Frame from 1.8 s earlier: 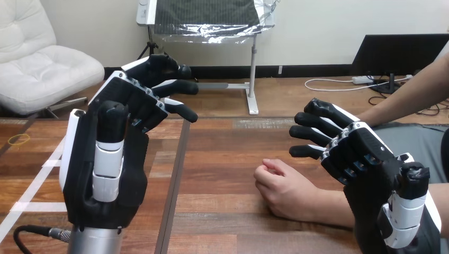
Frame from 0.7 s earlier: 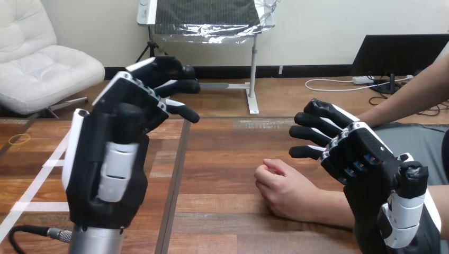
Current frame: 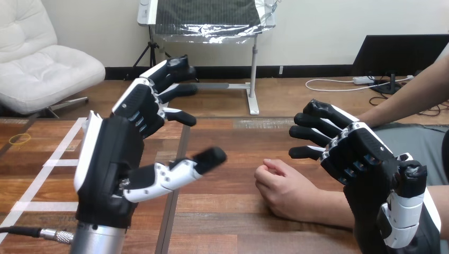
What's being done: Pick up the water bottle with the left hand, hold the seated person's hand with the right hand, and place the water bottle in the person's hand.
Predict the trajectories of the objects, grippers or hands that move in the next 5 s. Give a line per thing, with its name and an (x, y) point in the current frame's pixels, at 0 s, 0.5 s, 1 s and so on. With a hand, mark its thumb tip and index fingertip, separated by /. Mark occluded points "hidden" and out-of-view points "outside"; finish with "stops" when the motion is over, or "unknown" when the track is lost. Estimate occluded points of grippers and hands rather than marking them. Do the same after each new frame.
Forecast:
left robot hand: (222, 154)/(192, 72) (208, 152)/(165, 69) (190, 148)/(134, 65) (154, 132)/(98, 58) (127, 122)/(82, 55) (120, 120)/(67, 57) (122, 121)/(50, 62) (125, 127)/(41, 67) (125, 138)/(38, 71) (123, 145)/(38, 76) (123, 151)/(42, 88)

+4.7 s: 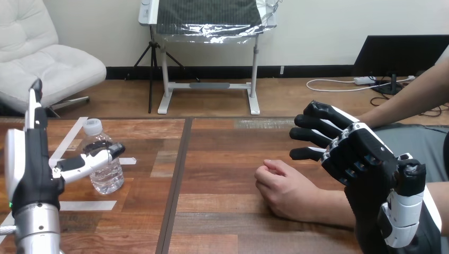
left robot hand: (123, 147)/(39, 80) (124, 155)/(45, 94) (125, 162)/(51, 108) (126, 160)/(53, 112) (126, 156)/(54, 113) (127, 153)/(56, 114) (129, 148)/(59, 113) (133, 141)/(66, 111) (138, 135)/(75, 110) (141, 131)/(81, 109) (144, 130)/(85, 109)

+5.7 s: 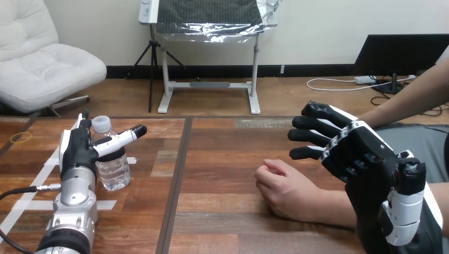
clear water bottle with white cap: (110, 154) (110, 154) (110, 154) (112, 154) (114, 156) (116, 159) (115, 159) (114, 160) (115, 164) (117, 164) (115, 160)
left robot hand: (145, 129)/(86, 109) (145, 131)/(87, 112) (147, 133)/(88, 113) (148, 135)/(89, 115) (150, 140)/(90, 116) (150, 146)/(93, 120) (147, 147)/(102, 129) (144, 146)/(115, 136) (144, 145)/(123, 139) (146, 144)/(125, 139) (145, 140)/(124, 135)
right robot hand: (412, 165)/(304, 111) (412, 164)/(305, 112) (412, 165)/(304, 112) (414, 164)/(304, 111) (417, 164)/(304, 110) (421, 163)/(303, 107) stops

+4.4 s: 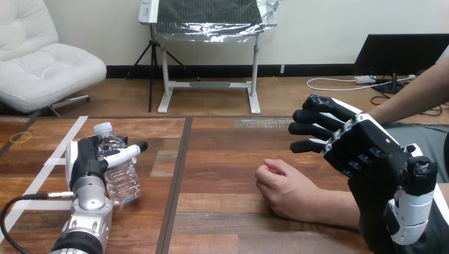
clear water bottle with white cap: (117, 165) (116, 161) (114, 157) (111, 146) (112, 142) (113, 140) (113, 129) (119, 107) (123, 97) (127, 95) (127, 93)
left robot hand: (146, 145)/(126, 140) (145, 141)/(125, 136) (144, 138)/(123, 132) (142, 126)/(120, 119) (144, 121)/(121, 112) (147, 119)/(124, 110) (148, 109)/(125, 99) (155, 90)/(133, 76) (164, 81)/(139, 66) (170, 80)/(145, 65) (170, 77)/(145, 62)
right robot hand: (422, 163)/(304, 105) (422, 163)/(304, 106) (421, 163)/(303, 106) (408, 161)/(304, 111) (378, 156)/(302, 116) (344, 150)/(300, 116) (321, 148)/(300, 109) (312, 145)/(305, 95) (317, 158)/(313, 101) (328, 178)/(320, 115) (338, 190)/(326, 127)

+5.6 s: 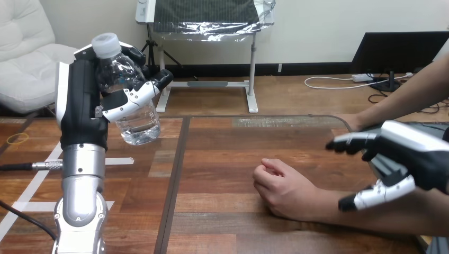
clear water bottle with white cap: (126, 91) (125, 91) (125, 91) (125, 90) (124, 90) (124, 90) (125, 90) (123, 92) (121, 94) (112, 93) (109, 91)
left robot hand: (170, 74)/(145, 60) (169, 74)/(144, 59) (168, 73)/(143, 59) (168, 73)/(142, 59) (168, 72)/(142, 58) (168, 72)/(142, 58) (168, 72)/(142, 58) (166, 74)/(140, 61) (163, 75)/(138, 63) (153, 72)/(127, 60) (149, 71)/(123, 58)
right robot hand: (340, 205)/(327, 146) (342, 219)/(326, 159) (343, 230)/(325, 168) (342, 242)/(322, 179) (340, 248)/(322, 187) (342, 249)/(323, 189) (341, 243)/(323, 189) (342, 242)/(326, 191) (344, 241)/(329, 193) (344, 240)/(332, 193) (338, 234)/(333, 192)

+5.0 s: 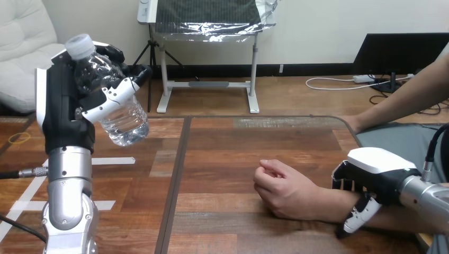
right robot hand: (338, 234)/(333, 192) (330, 230)/(330, 189) (327, 228)/(328, 188) (324, 226)/(326, 186) (323, 225)/(324, 185) (323, 225)/(322, 184) (318, 224)/(324, 186) (313, 223)/(325, 187) (311, 224)/(326, 189) (318, 231)/(326, 189) (328, 236)/(326, 189)

